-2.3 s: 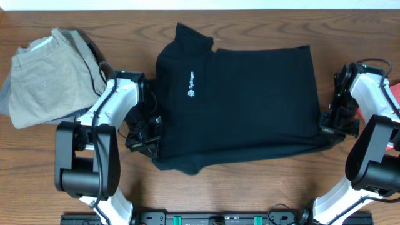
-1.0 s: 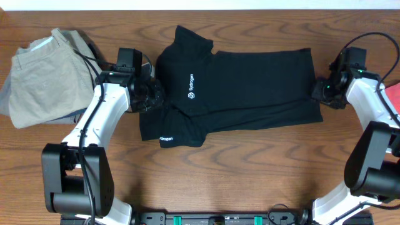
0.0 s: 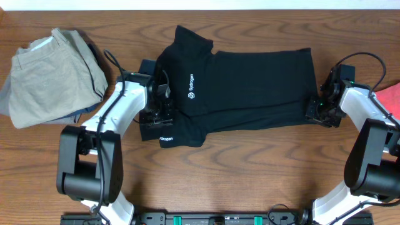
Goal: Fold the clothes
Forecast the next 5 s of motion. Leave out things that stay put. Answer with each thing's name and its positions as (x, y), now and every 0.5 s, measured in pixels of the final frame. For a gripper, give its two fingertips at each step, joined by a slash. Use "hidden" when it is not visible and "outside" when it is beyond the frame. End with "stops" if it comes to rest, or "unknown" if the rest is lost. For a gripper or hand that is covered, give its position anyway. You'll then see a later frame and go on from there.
robot's left gripper: (164, 125)/(174, 124) (176, 106)/(176, 105) (157, 89)/(168, 82) (160, 107)/(174, 101) (167, 101)/(167, 101) (168, 84)/(168, 84) (161, 86)/(173, 79) (184, 108)/(190, 106) (182, 117)/(189, 116) stops
robot's right gripper: (308, 118)/(316, 121) (308, 118)/(316, 121) (308, 118)/(316, 121) (308, 118)/(316, 121) (308, 119)/(316, 122) (308, 119)/(316, 122) (305, 118)/(319, 123) (315, 98)/(327, 103) (310, 108)/(319, 112) (314, 109)/(314, 109) (309, 75)/(315, 78)

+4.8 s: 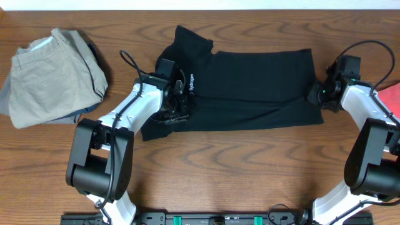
black t-shirt: (227, 88) (227, 88) (227, 88) (227, 88) (227, 88) (227, 88) (227, 88) (228, 89) (232, 94) (238, 101) (241, 104)
robot's left gripper: (182, 119)/(188, 118) (180, 118)/(186, 117) (177, 118)/(183, 117) (175, 119)/(181, 118) (172, 121)/(178, 119) (171, 120)/(178, 119) (171, 121)/(178, 119) (171, 121)/(178, 120) (170, 125)/(177, 124) (167, 133)/(173, 131) (177, 112)/(189, 113)
robot's right gripper: (312, 97)/(312, 97) (312, 92)/(316, 94) (317, 118)/(321, 120) (324, 128)/(324, 128) (317, 126)/(325, 130) (313, 117)/(321, 122) (322, 105)/(330, 110) (315, 113)/(318, 114) (325, 133)/(325, 133) (335, 149)/(337, 150) (337, 150)/(339, 151)

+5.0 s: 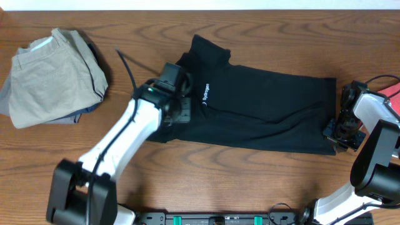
black t-shirt: (241, 104) (241, 104) (241, 104) (232, 98) (224, 95) (219, 103) (219, 103) (217, 102) (212, 103) stops
robot's left gripper: (177, 112)/(189, 113) (216, 124)/(230, 132) (228, 116)/(242, 124) (204, 84)/(218, 85) (201, 104)/(216, 106) (197, 119)/(211, 122) (197, 118)/(211, 122) (196, 115)/(212, 119) (186, 117)/(203, 121) (178, 116)/(197, 120) (155, 103)/(177, 102)
robot's right gripper: (337, 150)/(339, 151) (335, 150)/(337, 151) (334, 150)/(337, 151) (334, 150)/(337, 151) (301, 116)/(303, 117) (263, 113)/(264, 113) (247, 124)/(249, 123) (247, 114)/(247, 114) (282, 104)/(286, 105) (282, 112)/(290, 113) (279, 106)/(290, 107)

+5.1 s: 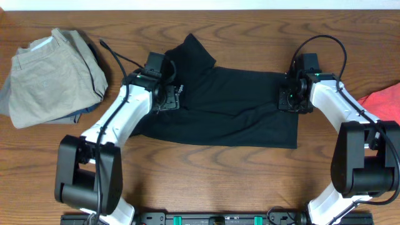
black t-shirt: (212, 104) (212, 104) (212, 104) (212, 104) (212, 104) (212, 104) (212, 104) (212, 104) (216, 106) (220, 108) (219, 108)
robot's left gripper: (153, 104)/(174, 102) (164, 112)/(173, 110) (171, 95)/(171, 95) (169, 94)/(170, 94) (169, 94)/(170, 94) (169, 95)/(170, 94) (169, 95)/(170, 94) (169, 95)/(170, 94) (169, 95)/(170, 94) (170, 94)/(170, 93) (164, 99)/(174, 96)
robot's right gripper: (279, 106)/(290, 107) (280, 105)/(289, 107) (279, 102)/(289, 103) (278, 103)/(286, 104) (282, 107)/(282, 107) (278, 100)/(289, 101) (279, 104)/(287, 105) (284, 105)/(284, 105) (292, 113)/(292, 113) (304, 125)/(304, 125) (304, 127)/(315, 129)

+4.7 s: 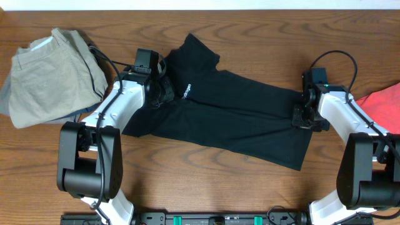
black t-shirt: (220, 108) (219, 109) (219, 109) (219, 109) (219, 109) (219, 109) (219, 108) (221, 109) (225, 111) (229, 113) (232, 114)
robot's left gripper: (166, 98)/(174, 95) (154, 92)/(165, 90) (136, 98)/(149, 95) (138, 127)/(151, 122) (145, 147)/(159, 141) (130, 103)/(146, 98) (135, 123)/(150, 118) (145, 141)/(160, 135) (152, 110)/(168, 104) (155, 60)/(171, 56) (178, 67)/(185, 66)
robot's right gripper: (303, 126)/(310, 127) (305, 125)/(316, 127) (287, 121)/(295, 122) (291, 139)/(299, 141) (311, 127)/(323, 131) (287, 119)/(299, 124) (271, 135)/(285, 138) (301, 120)/(318, 126) (302, 108)/(323, 115) (300, 99)/(324, 106) (297, 101)/(319, 108)

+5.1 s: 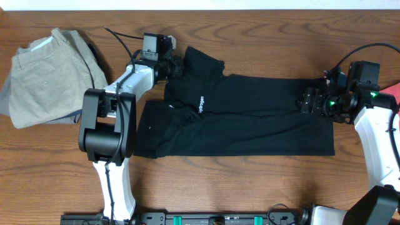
black t-shirt: (232, 114) (232, 116) (233, 117) (233, 117) (231, 123) (229, 130) (226, 132) stops
robot's left gripper: (180, 66)/(183, 66) (178, 75)/(179, 75) (179, 71)/(179, 71) (179, 71)/(180, 71) (178, 77)/(179, 76) (168, 109)/(168, 109) (158, 132)/(167, 130) (157, 100)/(173, 97) (180, 96)/(198, 96) (194, 104)/(203, 105) (197, 106)/(198, 106)
robot's right gripper: (297, 101)/(319, 108) (308, 79)/(332, 84) (310, 76)/(332, 82) (324, 80)/(324, 80) (332, 93)/(332, 93) (338, 126)/(338, 126) (330, 137)/(340, 141) (317, 126)/(326, 130) (311, 128)/(321, 133) stops

